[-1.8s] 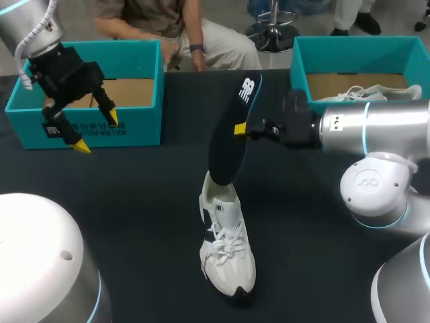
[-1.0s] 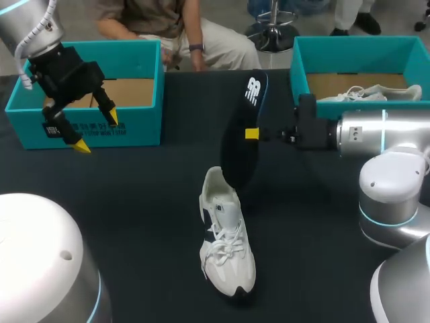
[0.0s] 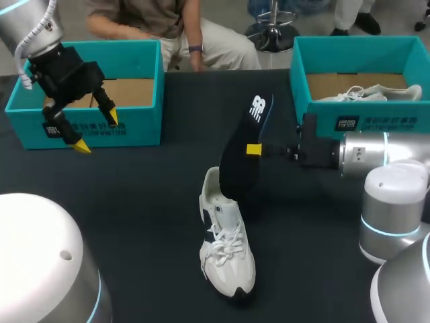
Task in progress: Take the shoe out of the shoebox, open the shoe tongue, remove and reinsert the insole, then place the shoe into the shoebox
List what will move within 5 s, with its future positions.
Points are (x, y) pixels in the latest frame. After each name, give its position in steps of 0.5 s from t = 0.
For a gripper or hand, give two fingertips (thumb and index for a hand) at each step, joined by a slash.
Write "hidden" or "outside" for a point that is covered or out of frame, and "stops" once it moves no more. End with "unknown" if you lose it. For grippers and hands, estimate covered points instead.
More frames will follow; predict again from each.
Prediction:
black insole: (245, 149) (239, 147) (233, 146) (226, 144) (224, 151) (224, 157) (225, 166) (226, 178) (226, 184) stops
right gripper: (247, 149)/(247, 152) (241, 148)/(241, 151) (235, 147)/(236, 150) (229, 146)/(230, 149) (226, 153)/(227, 156) (226, 160)/(227, 162) (227, 169)/(227, 171) (227, 181)/(228, 183) (225, 186)/(227, 189) (222, 181)/(227, 186) (223, 177)/(227, 181)
hand on the left: (156, 41)/(153, 49) (147, 44)/(144, 52) (138, 46)/(134, 54) (129, 48)/(125, 57) (133, 49)/(130, 57) (158, 26)/(158, 35) (178, 22)/(176, 32) (179, 51)/(173, 61) (178, 63)/(173, 72) (182, 65)/(176, 72) (182, 65)/(176, 72)
hand on the right: (193, 70)/(198, 75) (188, 69)/(192, 75) (183, 69)/(187, 75) (177, 68)/(181, 75) stops

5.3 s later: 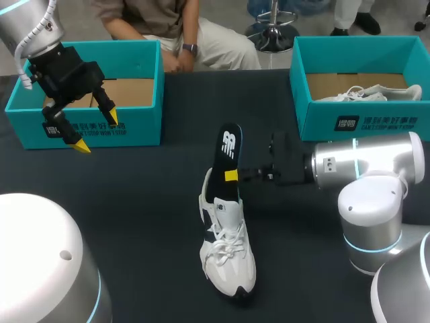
black insole: (225, 182) (224, 195) (224, 203) (224, 201) (224, 200) (224, 205) (224, 216) (223, 222) (223, 221) (223, 222) (223, 230)
right gripper: (225, 176)/(226, 179) (222, 189)/(224, 192) (223, 196)/(224, 199) (222, 189)/(227, 193) (224, 178)/(227, 181) (225, 179)/(226, 182) (224, 191)/(225, 194) (223, 195)/(226, 198) (224, 187)/(228, 190) (225, 183)/(227, 186) (224, 192)/(226, 195)

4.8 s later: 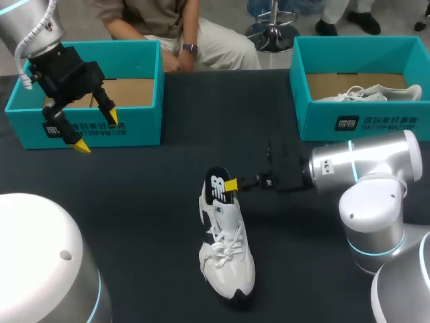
black insole: (223, 225) (224, 234) stops
right gripper: (224, 186)/(226, 189) (224, 198)/(226, 200) (222, 194)/(228, 198) (222, 187)/(227, 191) (223, 185)/(226, 188) (223, 187)/(225, 190) (222, 193)/(226, 196) (219, 189)/(229, 194) (214, 177)/(230, 183) (214, 169)/(238, 178) (212, 172)/(243, 180)

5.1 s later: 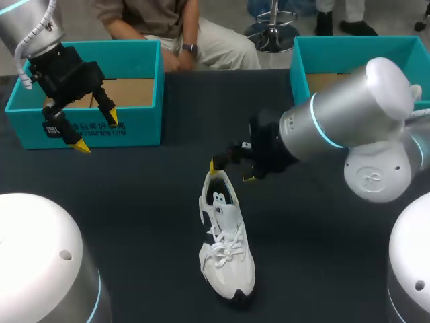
right gripper: (212, 173)/(243, 181) (203, 176)/(239, 180) (205, 179)/(230, 180) (215, 186)/(218, 186) (216, 194)/(219, 194) (218, 200)/(221, 200) (220, 199)/(223, 199) (222, 198)/(225, 198) (223, 199)/(226, 199) (222, 207)/(224, 207) (220, 211)/(223, 211)
hand on the left: (181, 64)/(175, 71) (180, 50)/(172, 57) (181, 61)/(174, 69) (181, 63)/(175, 70) stops

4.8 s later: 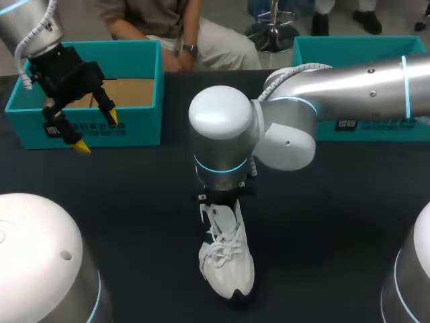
right gripper: (220, 211)/(223, 211) (220, 211)/(223, 211) (219, 206)/(222, 206) (221, 206)/(224, 206) (223, 207)/(226, 207) (222, 211)/(225, 211) (216, 211)/(233, 212) (212, 210)/(234, 210) (208, 209)/(234, 209) (203, 209)/(238, 208) (199, 207)/(241, 205)

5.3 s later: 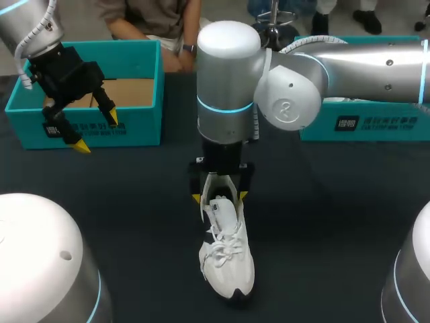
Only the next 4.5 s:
right gripper: (200, 204)/(241, 200) (204, 193)/(246, 191) (208, 188)/(249, 188) (224, 198)/(231, 198) (223, 207)/(226, 207) (219, 217)/(222, 217) (220, 215)/(223, 215) (221, 214)/(224, 214) (222, 212)/(224, 212) (217, 202)/(229, 195)

